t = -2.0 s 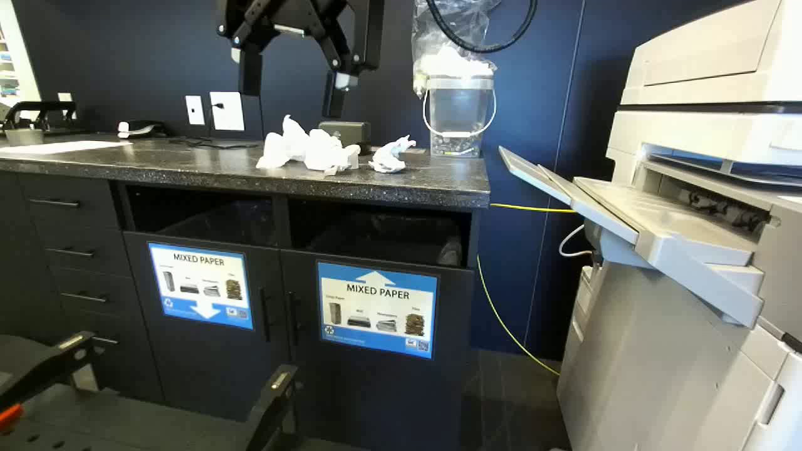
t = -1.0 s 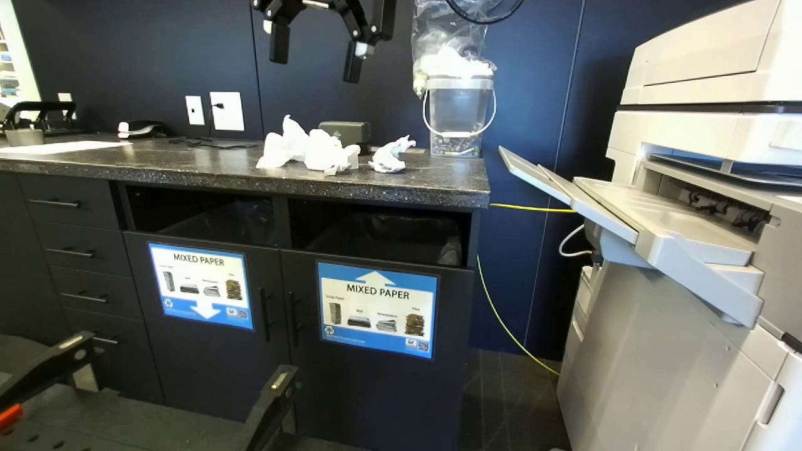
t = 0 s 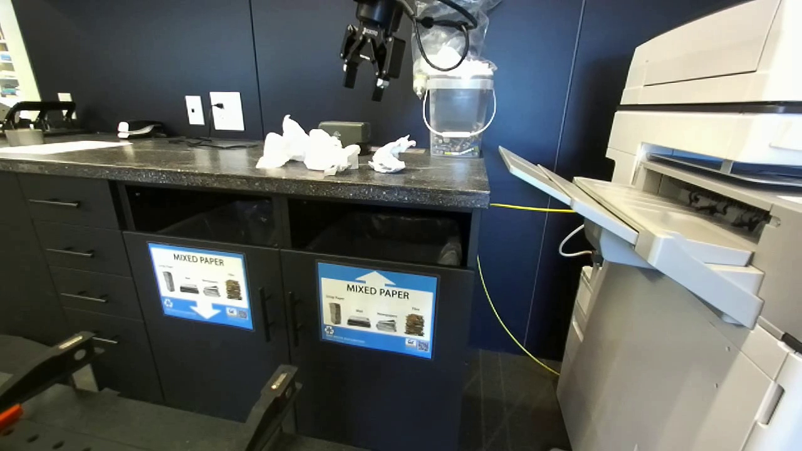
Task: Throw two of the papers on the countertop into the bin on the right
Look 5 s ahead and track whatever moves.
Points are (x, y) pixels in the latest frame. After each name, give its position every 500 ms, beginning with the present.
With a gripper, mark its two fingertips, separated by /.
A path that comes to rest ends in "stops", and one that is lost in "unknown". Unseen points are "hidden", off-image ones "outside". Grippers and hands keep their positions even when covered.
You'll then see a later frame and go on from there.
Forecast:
small crumpled white paper: (391, 155) (391, 155) (391, 155) (391, 155) (390, 156) (390, 157) (394, 155) (401, 154) (408, 152) (397, 159) (380, 169)
gripper: (377, 101)/(351, 89) (397, 114)/(385, 106) (399, 134)/(389, 128) (400, 145)/(389, 139) (399, 150)/(388, 144) (395, 156)/(388, 152) (391, 158)/(389, 157) (394, 159)/(392, 159) (410, 149)/(408, 148) (406, 144)/(402, 144) (400, 156)/(395, 156)

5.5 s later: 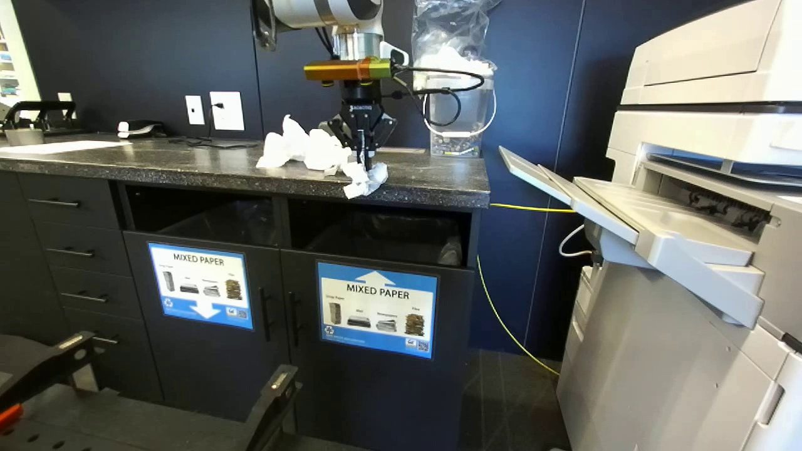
small crumpled white paper: (365, 179) (312, 195) (279, 207) (286, 237) (310, 275) (348, 288) (365, 276) (378, 266) hidden hidden hidden
gripper: (368, 170)/(363, 170) (314, 184)/(308, 183) (283, 194)/(276, 194) (288, 225)/(282, 224) (307, 271)/(301, 270) (354, 284)/(349, 285) (367, 272)/(362, 273) (383, 261)/(378, 262) (389, 239)/(385, 240) (393, 235)/(389, 236) (396, 241)/(392, 242)

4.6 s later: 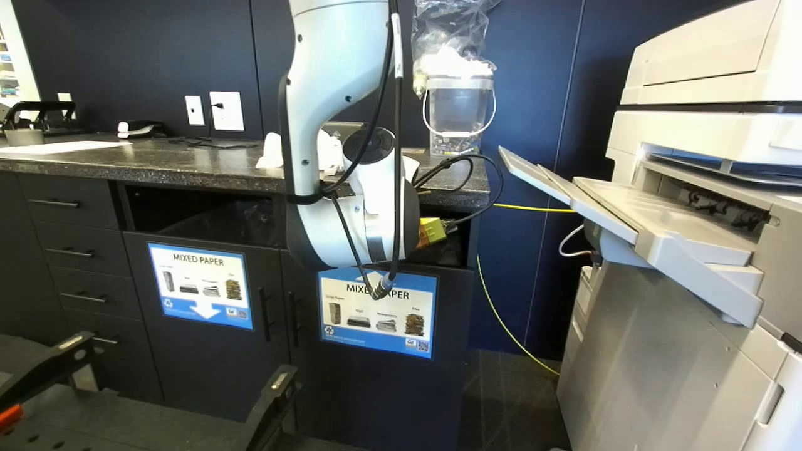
gripper: (395, 235)/(391, 237) (396, 243)/(392, 244) (394, 249)/(390, 250) (393, 249)/(389, 250) (399, 246)/(375, 250) (394, 250)/(359, 247) (398, 239)/(365, 231) (401, 251)/(369, 242) (398, 253)/(365, 248) (386, 250)/(354, 249) (376, 236)/(340, 236)

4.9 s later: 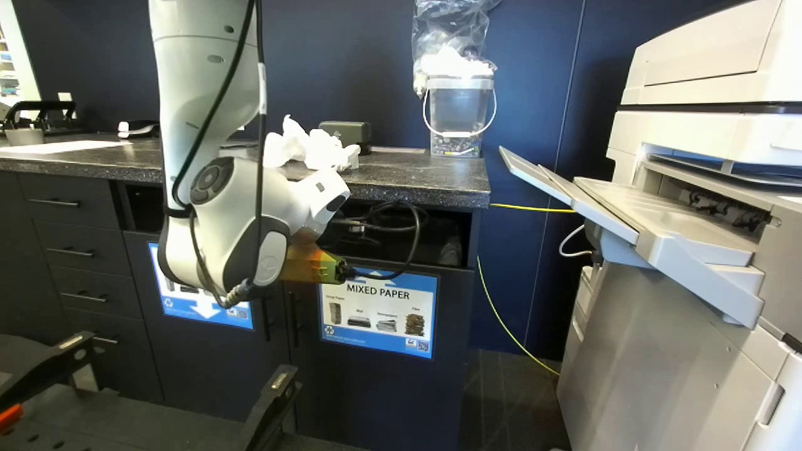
gripper: (379, 241)/(344, 241) (365, 221)/(325, 221) (347, 229)/(299, 229) (392, 193)/(342, 205) (382, 117)/(344, 135) (332, 46)/(301, 58) (356, 57)/(333, 67) (363, 99)/(342, 105) (343, 111)/(319, 112) (336, 130)/(311, 131) (346, 144)/(320, 149)

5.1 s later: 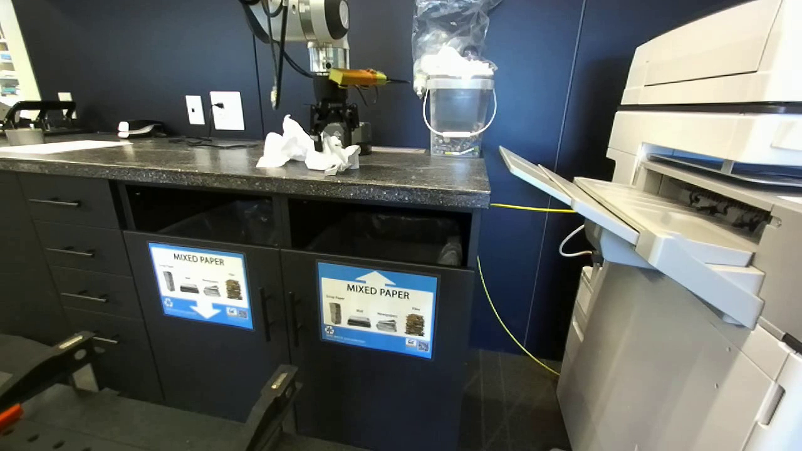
large crumpled white paper: (332, 154) (334, 154) (339, 155) (345, 154) (348, 154) (335, 159) (296, 171) (236, 210) (214, 237) (247, 239) (267, 246)
gripper: (348, 147)/(322, 152) (352, 152)/(325, 158) (352, 156)/(329, 161) (346, 161)/(338, 163) (345, 163)/(342, 163) (335, 169)/(332, 169) (306, 179)/(302, 179) (255, 214)/(251, 215) (228, 239)/(222, 239) (271, 232)/(266, 232) (279, 237)/(275, 237)

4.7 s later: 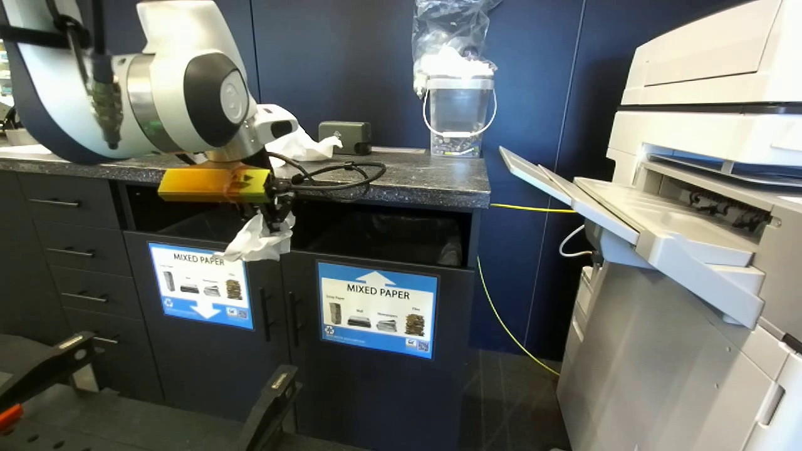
large crumpled white paper: (257, 239) (276, 253) (305, 269) (324, 265) (331, 263) (342, 255) (354, 247) (365, 239) (371, 238) (377, 237) (383, 237)
gripper: (273, 234)/(269, 234) (286, 245)/(282, 244) (317, 257)/(313, 257) (335, 256)/(332, 256) (341, 257)/(338, 257) (348, 251)/(345, 251) (353, 244)/(350, 244) (375, 229)/(372, 229) (385, 221)/(382, 221) (385, 223)/(382, 223) (386, 221)/(376, 223)

